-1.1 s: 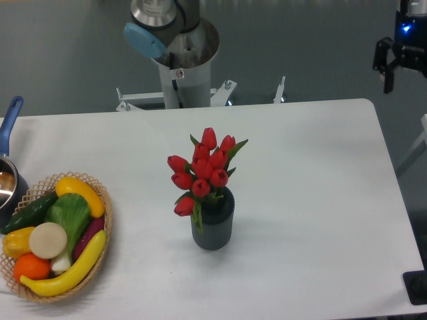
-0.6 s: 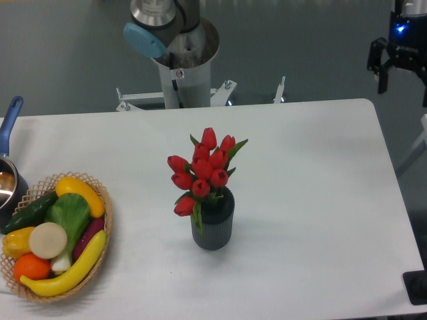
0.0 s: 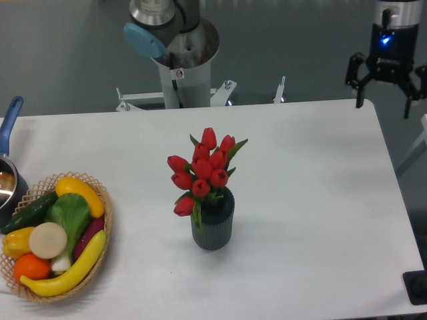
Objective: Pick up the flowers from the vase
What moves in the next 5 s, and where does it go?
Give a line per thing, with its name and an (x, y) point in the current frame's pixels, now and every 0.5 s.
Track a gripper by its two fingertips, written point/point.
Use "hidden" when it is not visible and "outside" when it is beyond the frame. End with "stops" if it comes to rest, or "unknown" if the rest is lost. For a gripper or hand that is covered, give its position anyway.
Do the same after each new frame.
gripper: (406, 115)/(361, 107) (371, 138)/(328, 127) (333, 159)/(292, 144) (292, 181)/(256, 161) (261, 191)/(230, 168) (233, 193)/(203, 167) (216, 196)/(189, 169) (212, 201)/(189, 177) (209, 200)/(191, 181) (213, 197)/(196, 182) (218, 193)/(202, 179)

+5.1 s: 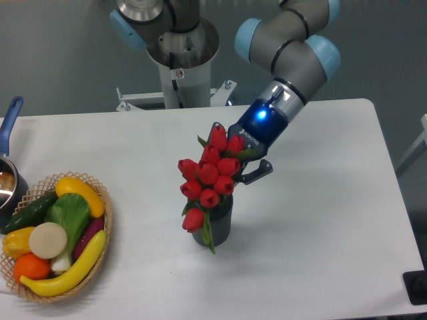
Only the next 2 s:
red tulip bouquet: (211, 179) (230, 163) (248, 149) (273, 137) (332, 131)
gripper: (219, 193)/(203, 179) (235, 178)/(216, 164) (248, 168)/(227, 152) (263, 157)/(241, 140) (330, 148)/(305, 133)

